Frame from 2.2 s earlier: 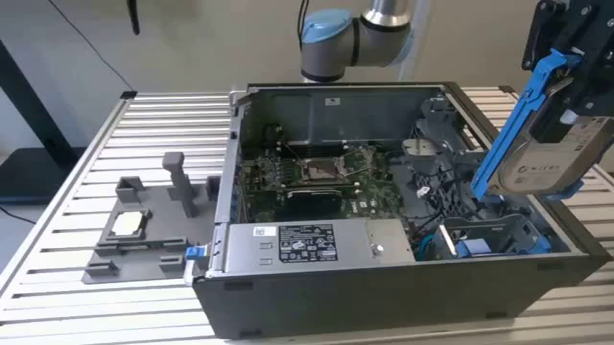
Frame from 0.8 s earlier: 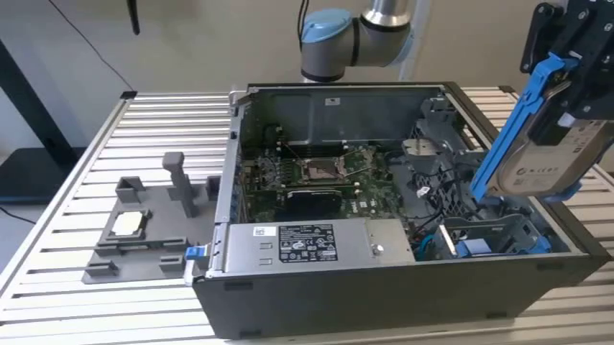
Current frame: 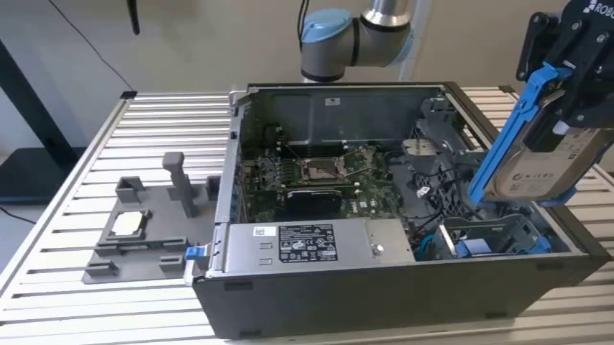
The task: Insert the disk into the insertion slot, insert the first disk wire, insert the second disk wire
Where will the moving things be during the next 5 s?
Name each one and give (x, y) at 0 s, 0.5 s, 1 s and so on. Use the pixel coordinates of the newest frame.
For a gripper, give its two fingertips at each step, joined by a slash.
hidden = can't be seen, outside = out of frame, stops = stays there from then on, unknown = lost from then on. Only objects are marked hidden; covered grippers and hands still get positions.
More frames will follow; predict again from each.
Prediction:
hard disk in blue caddy: (549, 145) (546, 148) (543, 152) (539, 157) (537, 160) (535, 163) (532, 168) (528, 174) (524, 179) (520, 184) (518, 187)
gripper: (524, 134)/(538, 148) (522, 137)/(536, 151) (519, 141)/(533, 155) (515, 146)/(529, 160) (513, 149)/(527, 163) (513, 150)/(526, 164) (509, 155)/(522, 169) (505, 161)/(518, 175) (502, 166)/(514, 180) (499, 170)/(511, 185) (497, 172)/(509, 187)

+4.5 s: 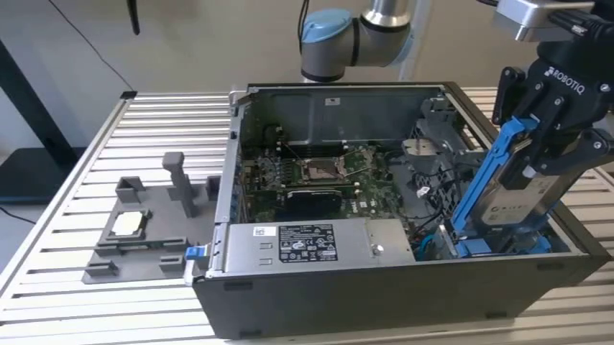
hard disk in blue caddy: (520, 184) (518, 187) (515, 189) (512, 193) (508, 199) (503, 208) (496, 220) (490, 232) (483, 244) (477, 256) (475, 259)
gripper: (499, 170)/(511, 185) (497, 172)/(509, 187) (494, 174)/(506, 189) (491, 178)/(503, 193) (488, 184)/(499, 198) (484, 189)/(495, 203) (481, 194)/(491, 208) (479, 197)/(489, 212) (479, 197)/(489, 212) (478, 195)/(491, 214) (476, 192)/(493, 216)

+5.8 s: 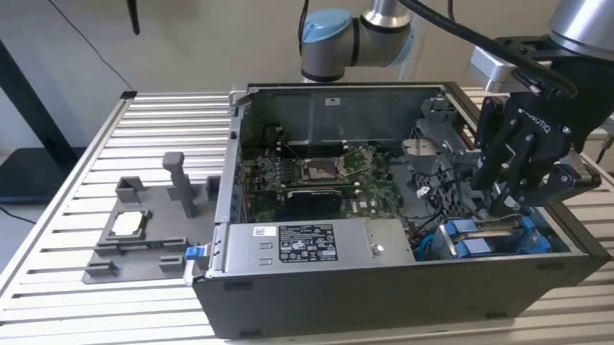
gripper: (479, 187)/(496, 211) (481, 182)/(498, 205) (483, 178)/(500, 200) (489, 174)/(506, 196) (494, 170)/(511, 191) (497, 165)/(514, 186) stops

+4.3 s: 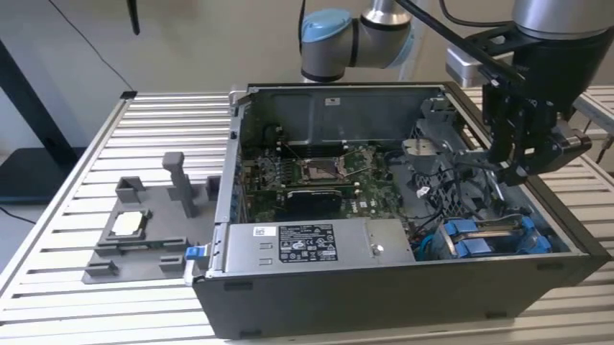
gripper: (495, 161)/(511, 181) (495, 162)/(512, 183) (496, 163)/(513, 183) (499, 168)/(509, 180) (502, 171)/(506, 177) (502, 172)/(506, 177) (502, 176)/(506, 181) (505, 180)/(509, 185) (507, 184)/(512, 189) (509, 188)/(514, 193) (508, 192)/(513, 197)

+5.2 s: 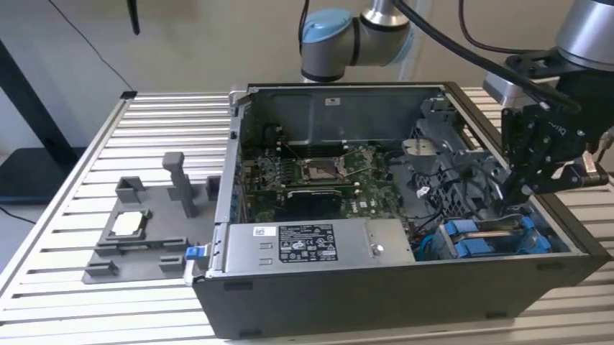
gripper: (508, 194)/(512, 200) (508, 200)/(513, 205) (508, 205)/(512, 211) (507, 207)/(511, 213) (505, 210)/(509, 215) (503, 209)/(508, 215) (503, 210)/(508, 216) (503, 211)/(508, 217) stops

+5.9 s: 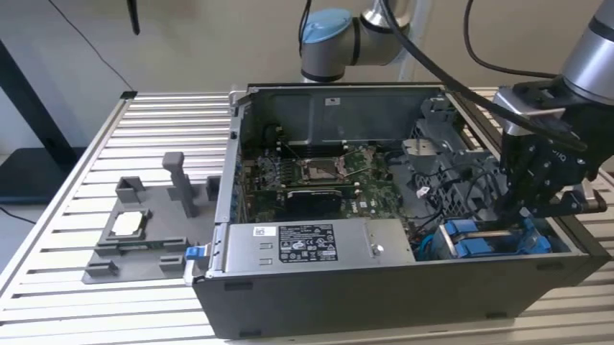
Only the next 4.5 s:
gripper: (502, 209)/(510, 220) (508, 201)/(517, 212) (512, 195)/(520, 206) (511, 194)/(520, 205) (511, 194)/(520, 204) (511, 193)/(519, 204) (508, 188)/(517, 199) (506, 184)/(513, 194) (504, 179)/(511, 190) (500, 175)/(507, 186)

